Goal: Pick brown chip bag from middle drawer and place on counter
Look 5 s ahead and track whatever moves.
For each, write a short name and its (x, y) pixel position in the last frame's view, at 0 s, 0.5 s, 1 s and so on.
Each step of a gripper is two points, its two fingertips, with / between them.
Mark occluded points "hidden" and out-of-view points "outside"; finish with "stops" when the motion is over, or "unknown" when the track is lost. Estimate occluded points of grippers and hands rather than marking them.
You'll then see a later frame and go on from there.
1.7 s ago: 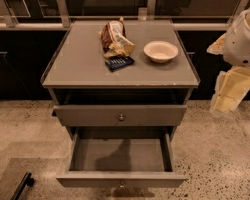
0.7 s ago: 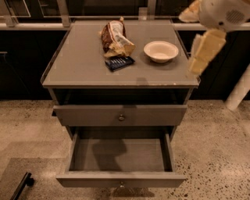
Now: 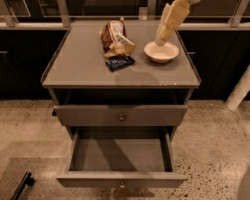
brown chip bag: (116, 39) (116, 39) (116, 39) (116, 39) (116, 39) (115, 39) (112, 37) (112, 36) stops
robot gripper with yellow fingers: (159, 44)/(158, 40) (157, 39)/(155, 36) (150, 44)/(149, 40) (141, 53)/(140, 49) (132, 55)/(131, 50) (123, 53)/(123, 47) (117, 50)/(118, 43) (120, 43)/(121, 38) (122, 40)/(122, 37) (122, 38)/(122, 37) (121, 37)/(122, 35)

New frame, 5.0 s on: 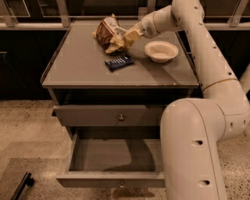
brown chip bag: (112, 35) (123, 32) (133, 29) (143, 29) (153, 34) (155, 41) (152, 46) (153, 51) (150, 62) (150, 72) (163, 86)
robot gripper with yellow fingers: (121, 37)/(122, 35) (131, 26)/(132, 24) (141, 15)/(142, 13) (150, 10)/(151, 7) (158, 14)/(160, 11) (160, 24)/(163, 21) (157, 33)/(160, 30) (157, 39)/(160, 36) (154, 50)/(157, 47) (156, 61)/(160, 58) (168, 69)/(172, 66)

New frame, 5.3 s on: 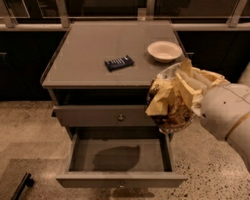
brown chip bag: (173, 98) (184, 93) (192, 95) (179, 100) (169, 106) (165, 112) (162, 122) (157, 136) (155, 142) (150, 145) (149, 148)
robot gripper with yellow fingers: (175, 73)/(179, 70) (191, 73)/(195, 70) (200, 75)/(204, 72) (180, 83)/(183, 81) (169, 89)/(172, 87) (163, 97)/(166, 94) (160, 111)/(163, 109) (156, 123)/(159, 121) (151, 130)/(154, 128) (149, 134)/(152, 132) (149, 138)/(151, 136)

